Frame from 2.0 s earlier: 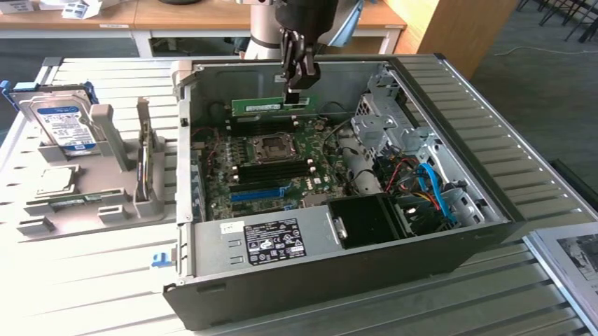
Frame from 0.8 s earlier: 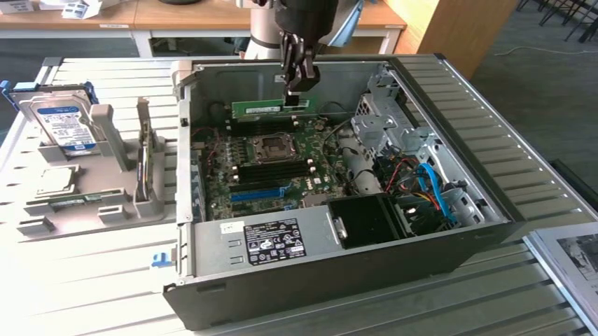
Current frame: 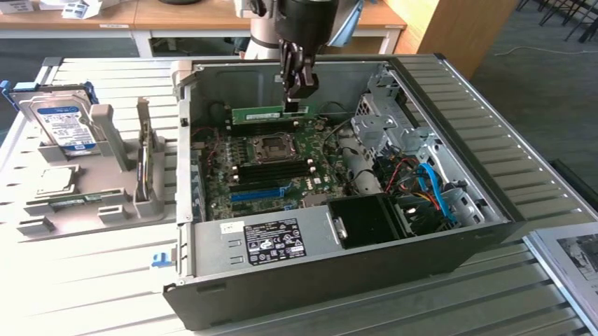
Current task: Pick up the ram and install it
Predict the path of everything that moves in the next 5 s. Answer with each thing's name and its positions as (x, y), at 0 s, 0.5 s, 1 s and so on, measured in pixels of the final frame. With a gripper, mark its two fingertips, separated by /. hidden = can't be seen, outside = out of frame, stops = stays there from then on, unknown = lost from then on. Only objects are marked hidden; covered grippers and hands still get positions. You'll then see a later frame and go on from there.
green RAM stick: (273, 114) (273, 119) (273, 123) (273, 127) (273, 131) (273, 135) (273, 139) (274, 142) (274, 145) (274, 148) (274, 151)
black robot gripper: (292, 112)/(291, 109) (291, 117)/(291, 114) (291, 121)/(291, 118) (291, 125)/(291, 122) (291, 130)/(291, 127) (291, 133)/(291, 131) (291, 136)/(291, 133) (291, 139)/(291, 137) (291, 143)/(291, 140) (291, 146)/(291, 143) (291, 149)/(291, 146)

